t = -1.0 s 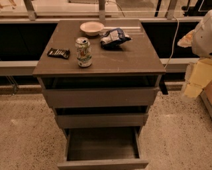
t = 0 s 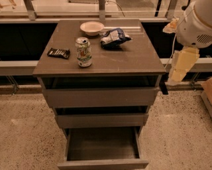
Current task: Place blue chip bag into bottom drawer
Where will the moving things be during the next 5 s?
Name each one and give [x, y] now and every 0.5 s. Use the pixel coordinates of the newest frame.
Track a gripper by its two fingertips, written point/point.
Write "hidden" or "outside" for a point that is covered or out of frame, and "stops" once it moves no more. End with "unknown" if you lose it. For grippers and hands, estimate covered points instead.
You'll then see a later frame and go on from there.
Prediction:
blue chip bag: [115, 39] [115, 39] [115, 39] [115, 39] [115, 39] [114, 40] [113, 42] [130, 42] [146, 41] [149, 49] [157, 77]
robot gripper: [172, 84]/[169, 80] [155, 65]/[153, 62] [143, 57]/[141, 53] [133, 53]/[131, 49] [124, 49]/[122, 45] [120, 45]/[118, 37] [120, 41]/[119, 36] [138, 39]/[137, 34] [157, 36]/[156, 32] [163, 46]/[162, 41] [172, 75]/[173, 69]

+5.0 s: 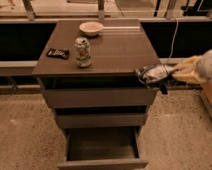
blue chip bag: [157, 77] [154, 92] [153, 96] [149, 111] [148, 121] [145, 123] [139, 129] [134, 134] [132, 136] [127, 140] [124, 144]
robot gripper: [172, 75]/[173, 69] [166, 91]/[167, 86] [165, 95]/[165, 90] [159, 111]/[160, 106] [157, 122]/[158, 117] [154, 123]/[155, 119] [147, 129]/[149, 125] [142, 134]/[144, 130] [139, 136]/[140, 132] [134, 140]/[135, 136] [131, 144]/[132, 140]

